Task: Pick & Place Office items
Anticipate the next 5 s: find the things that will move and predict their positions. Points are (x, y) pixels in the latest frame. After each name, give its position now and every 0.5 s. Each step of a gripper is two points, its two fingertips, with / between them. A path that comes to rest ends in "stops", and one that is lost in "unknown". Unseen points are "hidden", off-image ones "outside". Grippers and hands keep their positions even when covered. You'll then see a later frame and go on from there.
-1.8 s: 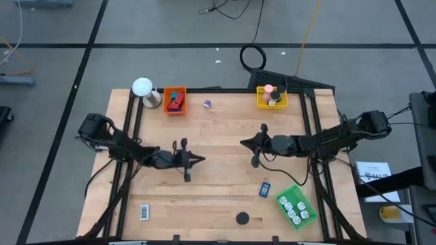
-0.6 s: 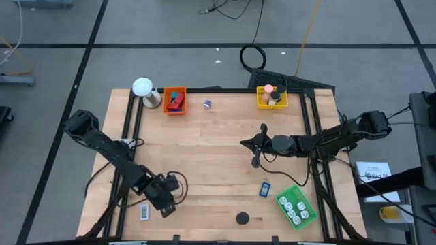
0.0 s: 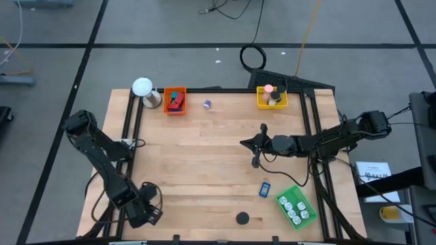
robot's left gripper: (149, 214)/(153, 216) (138, 205)/(149, 210) (137, 210)/(147, 216) (154, 198)/(158, 203) (165, 183)/(170, 192) (165, 185)/(169, 193) (168, 155)/(172, 160) (167, 118)/(171, 123) (167, 96)/(173, 99) (173, 92)/(178, 95) (172, 93)/(178, 95)

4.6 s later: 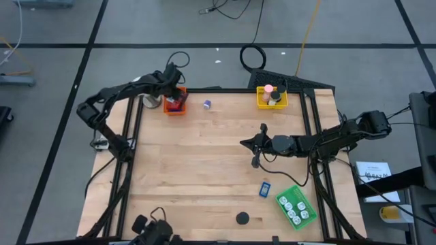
robot's left gripper: (172, 91)/(177, 94) (172, 92)/(179, 95) (176, 88)/(182, 92) (198, 101)/(199, 103) (200, 122)/(200, 125) (200, 129)/(201, 133) stops
robot's right gripper: (240, 142)/(240, 142) (240, 142)/(240, 142) (240, 142)/(240, 142) (240, 142)/(240, 142) (240, 142)/(240, 142) (240, 142)/(240, 142) (237, 147)/(237, 147) (247, 179)/(247, 178) (253, 215)/(251, 200) (246, 227)/(242, 209) (243, 228)/(238, 210)

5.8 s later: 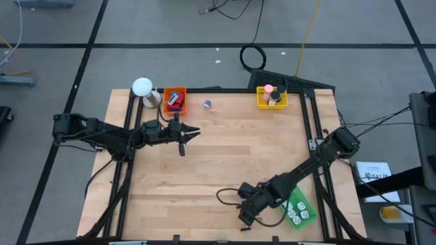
bottle with black cap: hidden hidden hidden hidden hidden hidden hidden hidden (229, 192) (221, 175) (209, 157)
robot's right gripper: (242, 215)/(249, 204) (240, 220)/(247, 209) (244, 218)/(246, 209) (258, 233)/(256, 218) (256, 235)/(253, 221) (258, 239)/(256, 224) (252, 231)/(250, 218) (249, 224)/(248, 215) (239, 210)/(239, 202) (216, 178)/(216, 170) (208, 159)/(207, 151)

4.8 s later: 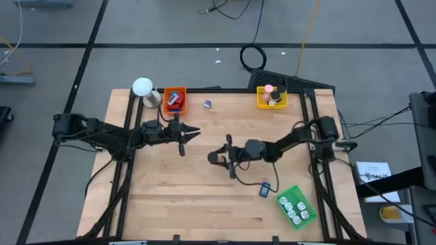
bottle with black cap: (213, 158) (203, 154) (206, 155) (208, 156) (208, 156) (208, 156) (208, 156) hidden hidden hidden hidden
robot's right gripper: (211, 163)/(211, 155) (201, 159)/(200, 151) (199, 160)/(199, 152) (200, 160)/(200, 151) (207, 159)/(210, 146) (208, 161)/(211, 146) (204, 160)/(206, 147) (206, 155)/(207, 146) (244, 107)/(250, 102) (254, 93)/(261, 89) (257, 92)/(263, 88)

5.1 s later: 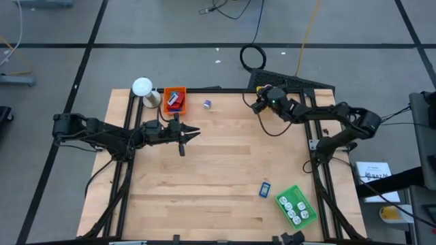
robot's left gripper: (200, 129)/(201, 132) (200, 129)/(201, 132) (200, 129)/(201, 132) (200, 129)/(201, 132) (200, 129)/(201, 132) (200, 129)/(201, 132) (203, 119)/(204, 121) (207, 106)/(212, 110) (202, 101)/(209, 107) stops
robot's right gripper: (257, 93)/(263, 89) (256, 95)/(264, 90) (259, 91)/(267, 86) (254, 110)/(255, 109) (250, 118)/(251, 117) stops

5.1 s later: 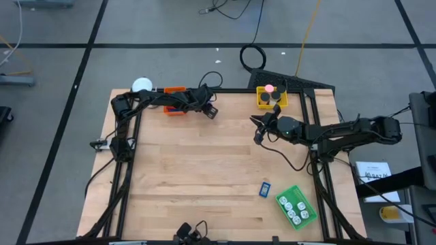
robot's left gripper: (205, 103)/(209, 106) (201, 106)/(204, 109) (195, 129)/(196, 134) (197, 141)/(196, 147) (197, 145)/(196, 151) (197, 147)/(196, 153) (194, 146)/(193, 151) (195, 145)/(193, 153) (199, 145)/(197, 151) (189, 151)/(189, 154) (193, 148)/(195, 158)
robot's right gripper: (250, 117)/(251, 116) (250, 117)/(251, 116) (250, 117)/(251, 116) (250, 117)/(251, 116) (250, 117)/(251, 116) (250, 117)/(251, 116) (246, 124)/(247, 123) stops

